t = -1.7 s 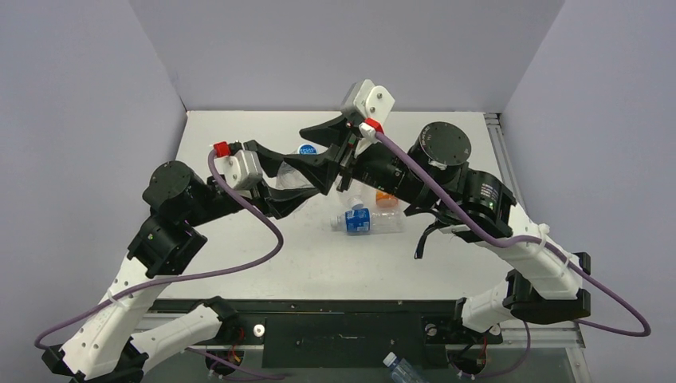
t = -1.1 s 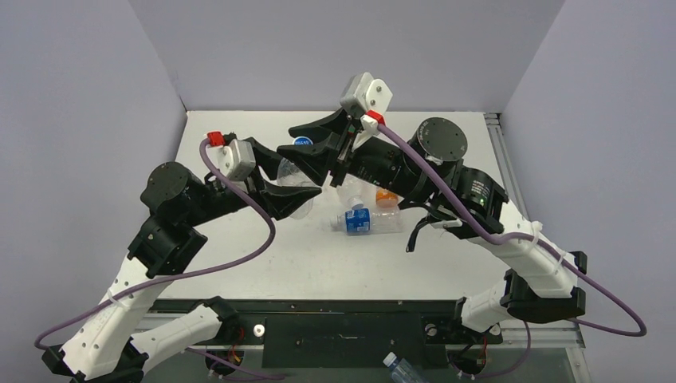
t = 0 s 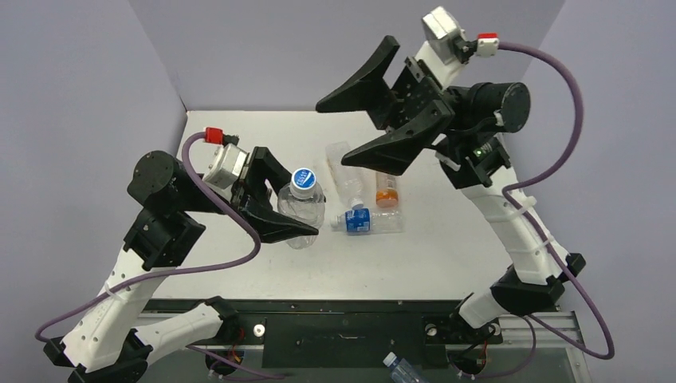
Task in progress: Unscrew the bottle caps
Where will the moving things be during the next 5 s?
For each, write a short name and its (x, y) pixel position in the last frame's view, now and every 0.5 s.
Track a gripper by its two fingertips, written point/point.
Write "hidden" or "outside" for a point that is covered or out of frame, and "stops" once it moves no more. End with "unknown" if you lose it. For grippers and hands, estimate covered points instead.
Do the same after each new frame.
clear unlabeled plastic bottle: (301, 211) (296, 199) (291, 185) (286, 168) (284, 184) (291, 195) (298, 188) (301, 188) (312, 195) stops
white bottle cap with blue top: (303, 180) (295, 169) (287, 148) (278, 121) (263, 138) (262, 156) (268, 146) (269, 145) (270, 151) stops
left gripper: (303, 190)/(319, 232) (297, 180)/(317, 219) (291, 162)/(311, 202) (286, 139)/(303, 183) (275, 114)/(281, 167) (288, 124)/(286, 170) (295, 139)/(291, 164) (294, 139)/(291, 160) (295, 146)/(292, 166) (297, 153)/(292, 172) (296, 147)/(293, 166)
right gripper: (316, 108)/(341, 162) (315, 148)/(322, 197) (310, 165)/(302, 210) (302, 165)/(281, 208) (301, 183)/(280, 226) (310, 192)/(294, 236) (314, 183)/(298, 229) (306, 170)/(294, 224) (289, 153)/(285, 206) (284, 158)/(277, 209) (284, 161)/(275, 203)

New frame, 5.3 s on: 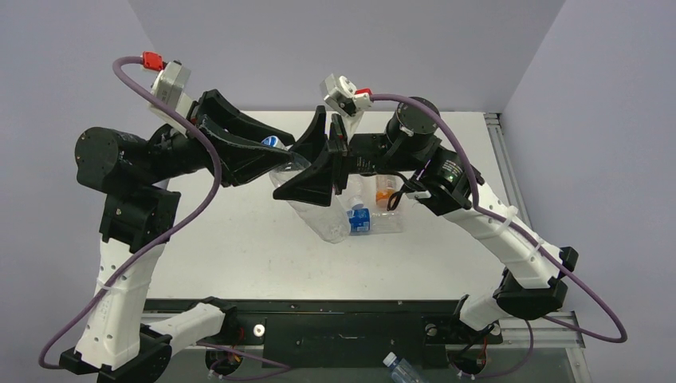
clear unlabeled plastic bottle: (308, 191) (297, 179) (299, 185) (303, 193) (306, 194) (305, 186) (302, 191) (302, 191) (302, 186) (303, 182) (305, 180)
white bottle cap with blue top: (272, 145) (263, 121) (265, 130) (268, 141) (273, 143) (275, 135) (269, 143) (269, 142) (268, 135) (272, 130) (274, 125)
left gripper: (296, 139)/(294, 158) (281, 113)/(286, 126) (284, 121)/(286, 135) (288, 131)/(288, 147) (290, 135)/(288, 158) (289, 129)/(286, 166) (290, 132)/(284, 163) (287, 131)/(284, 150) (284, 122)/(283, 139) (283, 114)/(286, 127) (282, 110)/(286, 119)
right gripper: (283, 157)/(272, 196) (274, 140)/(253, 168) (277, 145)/(258, 178) (280, 152)/(265, 192) (284, 153)/(273, 196) (285, 146)/(277, 187) (280, 152)/(274, 195) (273, 158)/(275, 196) (265, 164)/(273, 187) (285, 154)/(267, 171) (293, 149)/(262, 166)

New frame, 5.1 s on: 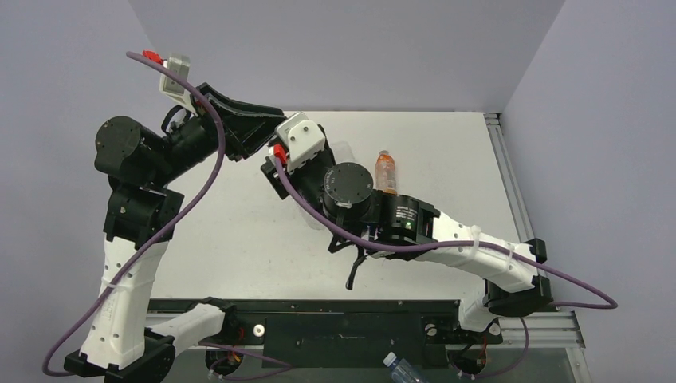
clear unlabeled plastic bottle: (305, 180) (305, 178) (303, 182) (301, 183) (301, 182) (303, 180) (305, 177) (308, 176) (320, 180) (339, 201) (322, 190)
white bottle cap with blue top: (274, 124) (276, 121) (274, 127) (268, 130) (266, 131) (269, 128) (272, 123) (269, 142) (261, 200) (257, 263) (256, 276)
left gripper: (282, 110)/(286, 119) (284, 114)/(287, 141) (287, 122)/(285, 149) (286, 126)/(284, 145) (288, 125)/(286, 142) (292, 119)/(290, 133) (288, 110)/(291, 122) (277, 104)/(283, 114) (268, 112)/(278, 123) (267, 157)/(282, 169) (255, 158)/(278, 187)
right gripper: (293, 149)/(262, 167) (290, 137)/(269, 172) (285, 140)/(273, 182) (280, 143)/(272, 184) (277, 145)/(269, 184) (279, 144)/(268, 179) (286, 140)/(264, 168) (296, 145)/(265, 162) (315, 149)/(286, 161) (341, 172)/(313, 182) (330, 169)/(303, 173)

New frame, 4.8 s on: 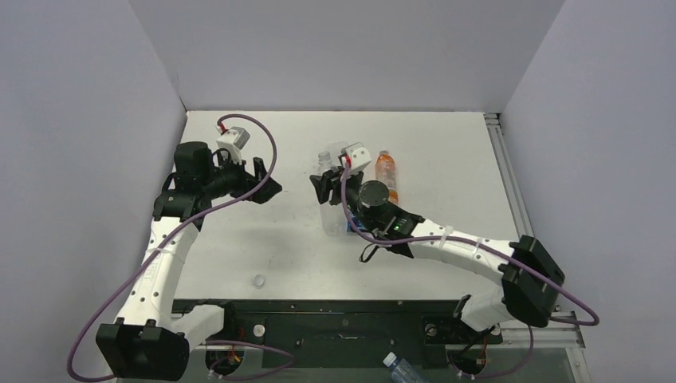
clear unlabeled plastic bottle: (332, 196) (302, 178) (304, 178) (302, 180) (299, 182) (283, 179) (261, 175) (227, 169) (212, 166) stops
white bottle cap with blue top: (258, 280) (254, 266) (241, 269) stops
clear bottle with blue label: (369, 221) (369, 221) (369, 221) (369, 221) (369, 221) (369, 221) (369, 221) (369, 221) (367, 218) (356, 192) (345, 167)
left gripper: (261, 160)/(282, 188) (243, 153)/(269, 183) (241, 149)/(269, 180) (239, 149)/(270, 178) (238, 149)/(270, 176) (236, 145)/(271, 172) (235, 140)/(273, 168) (237, 144)/(275, 171) (252, 161)/(275, 176) (256, 160)/(275, 177) (260, 159)/(275, 177)
right gripper: (338, 172)/(311, 178) (315, 161)/(289, 162) (321, 164)/(290, 164) (319, 172)/(287, 177) (316, 179)/(283, 190) (335, 161)/(306, 169) (358, 149)/(335, 154) (365, 204)/(351, 217) (366, 209)/(355, 226) (358, 184)/(342, 197) (350, 159)/(329, 169)

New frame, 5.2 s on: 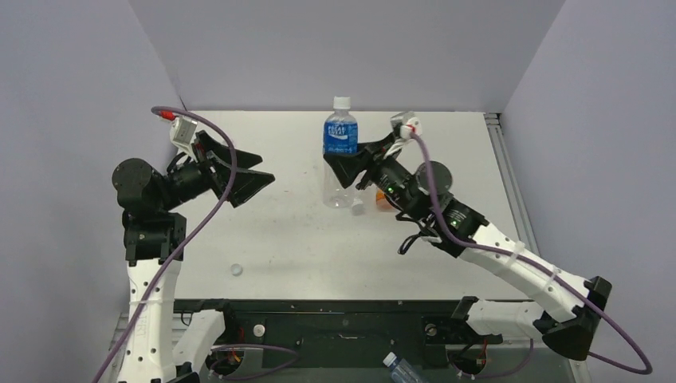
clear bottle with blue label: (340, 154) (320, 159) (300, 164) (283, 169) (283, 176) (283, 184) (281, 195) (280, 196) (279, 187) stops
left gripper: (262, 159)/(275, 178) (265, 165)/(281, 186) (269, 171)/(287, 195) (272, 177)/(292, 203) (273, 182)/(292, 208) (275, 184)/(292, 212) (280, 166)/(294, 209) (282, 171)/(295, 205) (277, 164)/(297, 192) stops
right gripper: (346, 147)/(323, 156) (330, 142)/(305, 157) (313, 137)/(287, 159) (298, 132)/(271, 160) (290, 132)/(270, 152) (282, 135)/(268, 149) (279, 149)/(266, 166) (289, 142)/(273, 167) (304, 130)/(279, 148) (289, 135)/(268, 150) (283, 135)/(266, 146)

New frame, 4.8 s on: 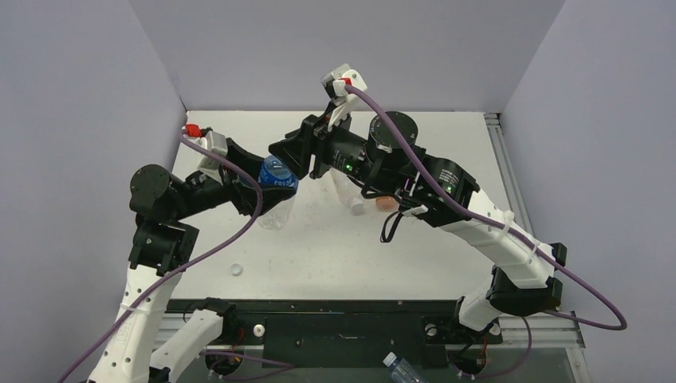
clear bottle with blue label: (278, 185) (278, 186) (277, 199) (277, 208) (277, 186) (277, 180) (278, 179) (279, 179) (280, 187) (280, 203) (278, 197)
left gripper: (277, 164)/(297, 190) (276, 164)/(296, 189) (276, 176)/(294, 207) (276, 183)/(293, 218) (275, 162)/(297, 188) (276, 159)/(297, 183) (277, 159)/(298, 182) (278, 159)/(299, 181) (279, 164)/(299, 191) (277, 177)/(295, 213) (277, 172)/(295, 207)
right gripper: (285, 135)/(268, 147) (278, 135)/(262, 145) (271, 150)/(263, 166) (267, 158)/(267, 190) (307, 110)/(272, 136) (282, 127)/(262, 136) (282, 125)/(264, 132) (282, 123)/(264, 130) (277, 130)/(264, 142) (272, 150)/(270, 169) (293, 139)/(276, 172)

